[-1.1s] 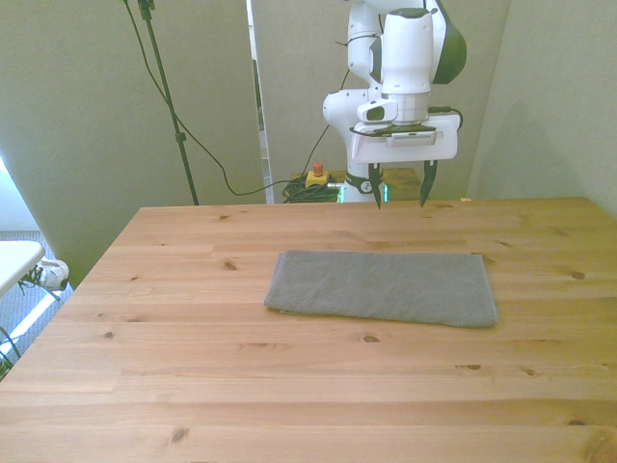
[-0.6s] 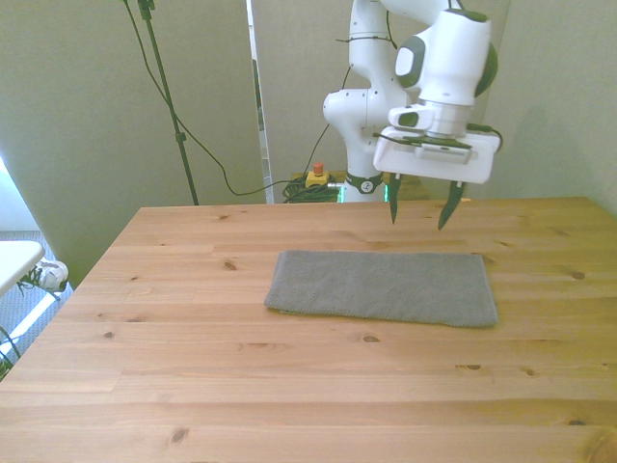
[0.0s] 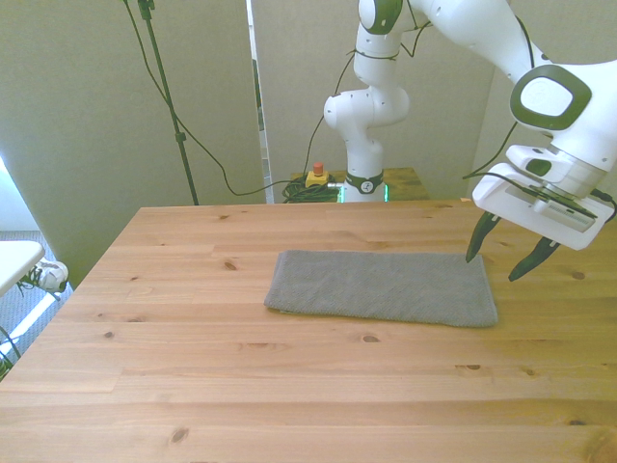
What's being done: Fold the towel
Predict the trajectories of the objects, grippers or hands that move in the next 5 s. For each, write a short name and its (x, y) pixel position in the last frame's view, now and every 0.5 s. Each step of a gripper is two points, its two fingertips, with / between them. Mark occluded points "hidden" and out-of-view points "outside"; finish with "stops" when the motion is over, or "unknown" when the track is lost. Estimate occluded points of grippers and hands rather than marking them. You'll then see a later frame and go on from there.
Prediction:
gray towel: (382, 287) (382, 287) (382, 287) (382, 287) (381, 287) (381, 287) (380, 287) (380, 282) (375, 272) (362, 264) (342, 270)
gripper: (470, 257)/(510, 274) (493, 261)/(526, 283) (476, 265)/(505, 290) (451, 269)/(481, 295) (455, 281)/(489, 305) (466, 290)/(489, 306) (473, 297)/(481, 302) (478, 283)/(478, 283) (449, 231)/(449, 231) (399, 203)/(399, 203) (329, 230)/(329, 230)

